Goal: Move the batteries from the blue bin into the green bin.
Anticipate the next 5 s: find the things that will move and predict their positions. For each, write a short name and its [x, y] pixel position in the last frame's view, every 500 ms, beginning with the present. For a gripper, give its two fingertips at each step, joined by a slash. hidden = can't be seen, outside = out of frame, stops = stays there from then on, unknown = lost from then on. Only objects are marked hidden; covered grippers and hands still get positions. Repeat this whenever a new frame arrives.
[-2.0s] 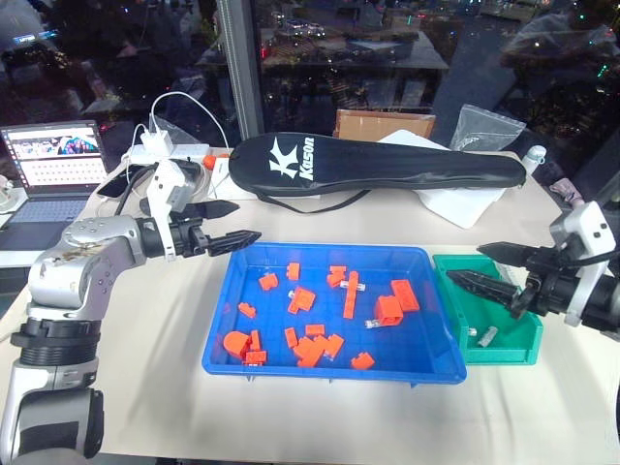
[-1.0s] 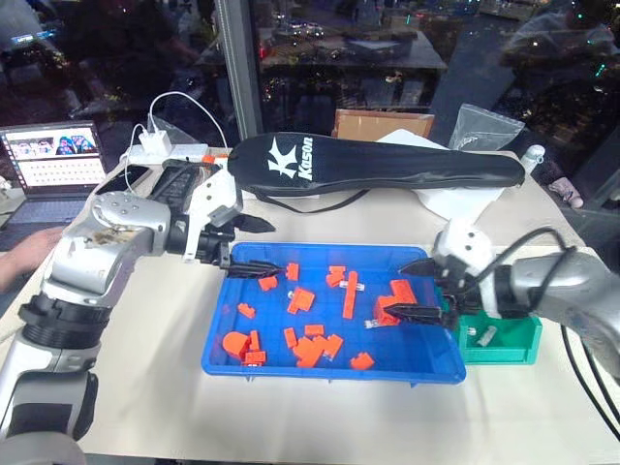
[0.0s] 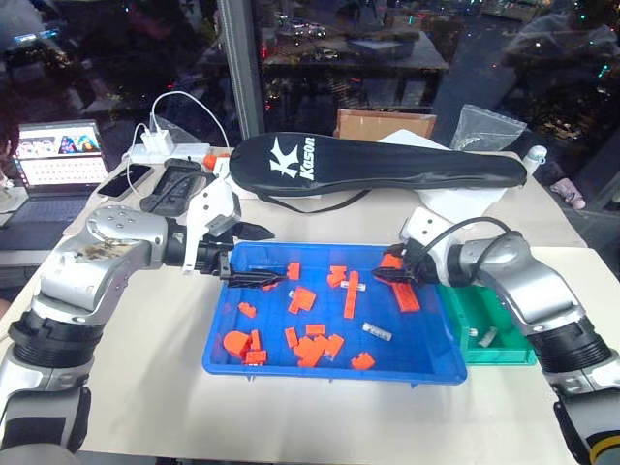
large orange block: [390, 266] [385, 276] [385, 276] [385, 276] [384, 276] [380, 275] [377, 274] [383, 276] hidden [381, 275] hidden
silver battery: [377, 331] [374, 338] [375, 333] [380, 314] [473, 254] [489, 289] [466, 312] [472, 316] [472, 316] hidden [475, 318]
long orange block: [351, 294] [351, 294] [351, 294] [351, 294] [350, 294] [347, 294] [345, 294] [350, 294] [350, 295] [353, 294] [373, 317]
left gripper: [286, 278]/[275, 236] [286, 278]/[276, 236] [289, 277]/[279, 234] [289, 277]/[281, 234] [296, 277]/[289, 233] [299, 277]/[292, 234] [294, 285]/[287, 242] [288, 288]/[280, 244] stops
right gripper: [371, 272]/[384, 252] [374, 293]/[387, 255] [366, 340]/[375, 308] [375, 318]/[378, 308] [466, 259]/[473, 251] [477, 282]/[484, 271] [404, 261]/[416, 235] [350, 292]/[354, 269] [357, 298]/[343, 284] [362, 297]/[351, 285] [382, 318]/[373, 306]

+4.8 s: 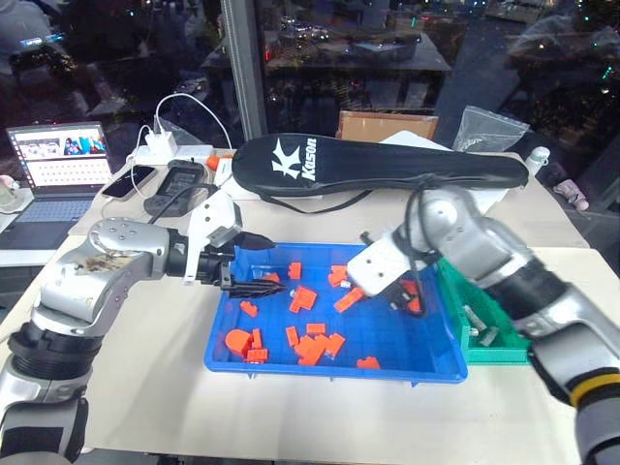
silver battery: [475, 318] hidden [472, 316] hidden [476, 318] [470, 314] [459, 314] hidden hidden hidden hidden
long orange block: [357, 293] [395, 354] [399, 354] [401, 354] [402, 354] [399, 352] stops
silver battery: [353, 286] [349, 286] [350, 286] [351, 288] [360, 280] [433, 275] [471, 295] hidden hidden [479, 308] [478, 307]
silver battery: [301, 296] [297, 297] [299, 297] [300, 296] [301, 296] [298, 297] [292, 298] [292, 298] [294, 297] [292, 299] [287, 306]
small orange block: [368, 364] [359, 361] [360, 362] [360, 362] [362, 362] [359, 362] stops
left gripper: [286, 287]/[275, 245] [294, 288]/[287, 245] [291, 290]/[283, 247] [289, 288]/[280, 245] [292, 282]/[284, 239] [307, 270]/[300, 228] [297, 270]/[290, 230] [257, 291]/[249, 251] [227, 309]/[218, 269] [227, 310]/[219, 269] [232, 304]/[223, 264]
right gripper: [368, 294]/[358, 282] [403, 356]/[394, 342] [359, 306]/[361, 278] [343, 291]/[348, 270] [354, 284]/[358, 275] [427, 278]/[433, 271] [465, 266]/[480, 247] [381, 279]/[396, 252] [298, 304]/[307, 278] [294, 305]/[303, 284] [285, 313]/[296, 289]

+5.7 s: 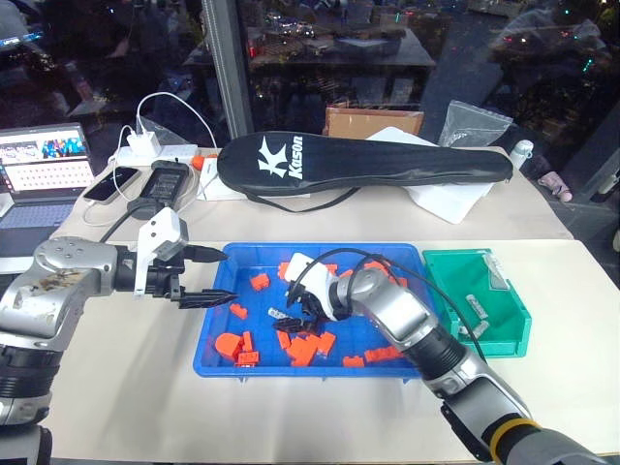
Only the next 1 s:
silver battery: [280, 316] [302, 278] [438, 266]
left gripper: [238, 295]/[229, 257] [246, 293]/[237, 253] [267, 285]/[260, 245]
right gripper: [272, 325]/[286, 295] [296, 283]/[303, 271] [432, 272]/[439, 264]

